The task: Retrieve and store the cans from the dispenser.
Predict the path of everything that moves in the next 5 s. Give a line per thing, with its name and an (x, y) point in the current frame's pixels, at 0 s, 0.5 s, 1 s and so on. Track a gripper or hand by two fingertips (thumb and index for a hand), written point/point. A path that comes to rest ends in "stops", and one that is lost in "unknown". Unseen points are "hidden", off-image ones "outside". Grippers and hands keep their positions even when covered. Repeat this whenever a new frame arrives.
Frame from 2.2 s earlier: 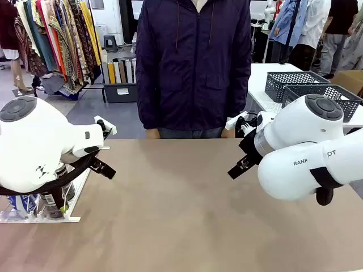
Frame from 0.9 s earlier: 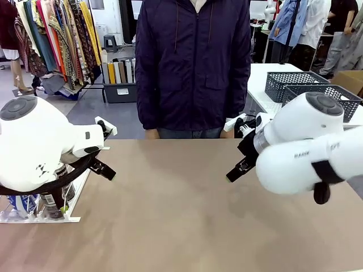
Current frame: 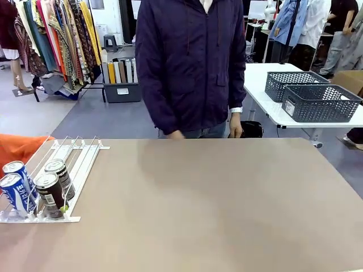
gray plastic basket: (321, 104) (321, 104) (323, 106) (329, 124) (311, 161) (298, 170) stops
hand on the left: (185, 142)/(181, 148) (268, 111)/(271, 119) (305, 97)/(314, 107) (293, 107)/(303, 117) (263, 122)/(265, 136) (253, 129)/(251, 143) (208, 132)/(204, 138) (183, 141)/(179, 147) (182, 141)/(179, 147) (179, 137)/(176, 143) (175, 137)/(172, 142)
hand on the right: (232, 136)/(237, 139) (266, 94)/(271, 100) (289, 83)/(291, 89) (302, 94)/(298, 100) (308, 119)/(301, 123) (301, 127)/(293, 133) (267, 130)/(264, 136) (249, 136)/(253, 141) (247, 137)/(252, 142) (243, 137)/(248, 142) (239, 138)/(244, 143)
robot's left gripper: outside outside outside outside (16, 168)/outside (17, 171)/outside (24, 178)/outside (29, 188)/outside (29, 188)/outside (24, 190)/(4, 195) (24, 189)/(3, 193)

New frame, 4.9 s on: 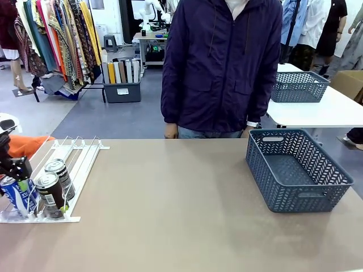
blue Pocari Sweat can: (17, 196) (9, 182) (3, 166) (4, 154) (60, 154) (149, 169) (173, 190) (174, 193) (174, 193) (174, 193) (188, 184)
blue Pocari Sweat can: (22, 181) (14, 194) (12, 197) stops
hand on the left: (177, 136)/(174, 142) (168, 139)/(164, 144) (164, 140)/(160, 146) (162, 141)/(158, 147) (162, 142)/(158, 148) (162, 142)/(158, 148) outside outside outside outside (193, 150)/(184, 159)
hand on the right: (241, 138)/(246, 143) (231, 139)/(236, 144) (225, 138)/(230, 144) (222, 138)/(227, 144) (221, 138)/(226, 144) (223, 139)/(228, 144) (224, 139)/(229, 144) (222, 138)/(227, 144) (222, 138)/(227, 143) stops
robot's left gripper: (24, 190)/(4, 194) (12, 179)/outside outside outside (64, 137)/(45, 140) (161, 166)/(144, 164) (183, 193)/(167, 189) (182, 193)/(165, 187) (187, 180)/(160, 172) (134, 154)/(111, 153) outside

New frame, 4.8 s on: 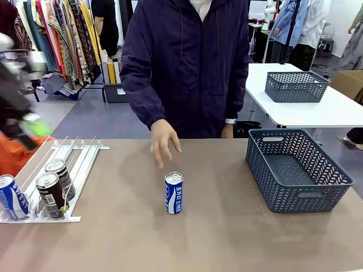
blue Pocari Sweat can: (174, 193) (210, 171) (239, 160) (261, 156) (284, 153) (289, 152) stops
blue Pocari Sweat can: (12, 197) (12, 197) (12, 197) (12, 197) (12, 197) (12, 197) (12, 197) (12, 197) (12, 198) (11, 199) (9, 183)
hand on the left: (180, 151)/(170, 160) (212, 148)/(205, 158) (220, 141)/(215, 151) (212, 132)/(207, 139) (204, 123)/(199, 128) (173, 136)/(169, 141) (177, 137)/(174, 142) (175, 144)/(171, 149) (160, 147)/(156, 153) (148, 148)/(144, 154) (154, 147)/(150, 153)
hand on the right: (222, 137)/(227, 142) (225, 135)/(230, 139) (229, 135)/(234, 139) (234, 136)/(239, 140) (239, 136)/(244, 141) (238, 137)/(243, 142) (241, 136)/(246, 141) (242, 138)/(247, 143) (233, 143)/(238, 149) (218, 143)/(223, 149) (223, 143)/(227, 148)
robot's left gripper: (47, 136)/(40, 148) outside outside outside (5, 161)/outside (8, 168)/outside (12, 172)/outside (18, 185)/outside (19, 188)/outside (16, 192)/outside (17, 187)/outside

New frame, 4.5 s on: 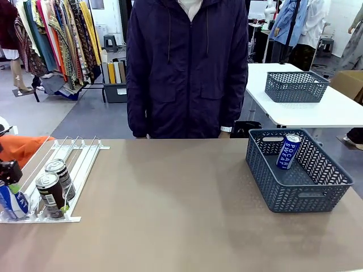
blue Pocari Sweat can: (11, 199) (9, 183) (7, 168) (7, 160) (11, 148) (91, 145) (169, 171) (186, 187) (185, 187) (185, 187) (198, 177)
hand on the left: (148, 148)/(144, 154) (154, 147)/(150, 153) (160, 145)/(156, 151) (163, 145)/(159, 150) (163, 145)/(159, 151) (163, 145)/(159, 151) outside outside outside outside outside
hand on the right: (218, 143)/(223, 149) (223, 143)/(227, 148) (228, 142)/(232, 148) stops
robot's left gripper: (16, 192)/outside (17, 187)/outside (9, 157)/outside outside (4, 150)/outside (89, 122)/(74, 118) (190, 174)/(179, 165) (191, 186)/(181, 176) (193, 188)/(180, 175) (194, 169)/(176, 154) (126, 129)/(113, 125)

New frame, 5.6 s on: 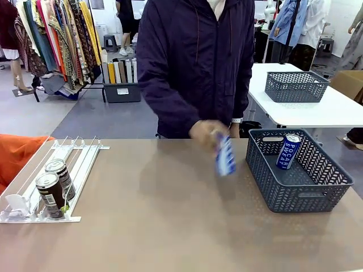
blue Pocari Sweat can: (289, 152) (289, 152) (289, 152) (289, 152) (289, 152) (289, 152) (289, 152) (272, 135) (267, 114) (289, 98) (300, 96)
blue Pocari Sweat can: (225, 155) (253, 153) (270, 152) (270, 152) (270, 152) (270, 152) (270, 152) (258, 137) (262, 118) (300, 102) (314, 98)
black Pepsi can: (52, 196) (52, 196) (52, 196) (52, 196) (52, 196) (52, 196) (52, 196) (52, 196) (52, 196) (51, 194) (44, 181)
gray plastic basket: (298, 170) (298, 170) (298, 170) (298, 170) (298, 170) (298, 170) (298, 170) (281, 153) (278, 130) (307, 106) (318, 104)
hand on the left: (227, 135)/(218, 147) (262, 140)/(255, 151) (254, 141)/(249, 150) (182, 137)/(178, 142) (183, 140)/(179, 145) (182, 136)/(179, 141) (244, 131)/(238, 151) (242, 121)/(243, 140) (246, 107)/(254, 121) (289, 97)/(299, 106) (289, 103)/(295, 111)
hand on the right: (230, 138)/(235, 143) (238, 134)/(243, 139) (245, 133)/(250, 139) (252, 138)/(256, 143) (254, 139)/(259, 145) (251, 137)/(256, 143) (300, 131)/(310, 143) (281, 117)/(290, 124) (261, 100)/(268, 102) (274, 85)/(276, 90) (278, 94)/(277, 99)
robot's left gripper: outside outside outside outside (38, 159)/(9, 154) (44, 165)/(15, 159) (56, 177)/(27, 175) (63, 187)/(34, 186) (64, 187)/(37, 187) (61, 187)/(42, 187) (55, 177)/(35, 176)

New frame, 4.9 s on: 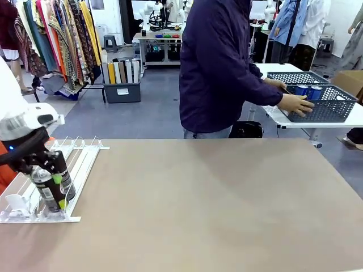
black Pepsi can: (49, 189) (24, 149) (12, 136) (23, 137) (117, 154) (184, 174) (191, 181) (191, 184) (192, 187) stops
black Pepsi can: (61, 181) (54, 192) (52, 197) stops
gray plastic basket: (297, 87) (297, 87) (297, 87) (297, 87) (297, 87) (297, 87) (297, 83) (298, 78) (300, 72) (319, 62) (320, 105)
hand on the left: (306, 97)/(314, 105) (220, 128)/(219, 135) (165, 141)/(161, 147) (151, 144)/(147, 150) outside outside outside outside (287, 68)/(286, 74) (294, 65)/(296, 71) (273, 88)/(278, 99)
hand on the right: (285, 87)/(284, 92) (246, 122)/(250, 125) (221, 137)/(226, 141) (215, 138)/(220, 143) (220, 137)/(225, 140) (228, 127)/(232, 131) (240, 108)/(242, 113) (253, 86)/(255, 91) (265, 64)/(268, 69) (287, 50)/(287, 56) (301, 80)/(296, 83)
robot's left gripper: (59, 183)/(40, 182) (22, 135)/outside (3, 126)/outside (7, 125)/outside (133, 139)/(116, 132) (197, 173)/(183, 163) (203, 184)/(189, 174) (203, 184)/(188, 174) (213, 163)/(191, 150) (153, 121)/(133, 118) (12, 122)/(6, 138)

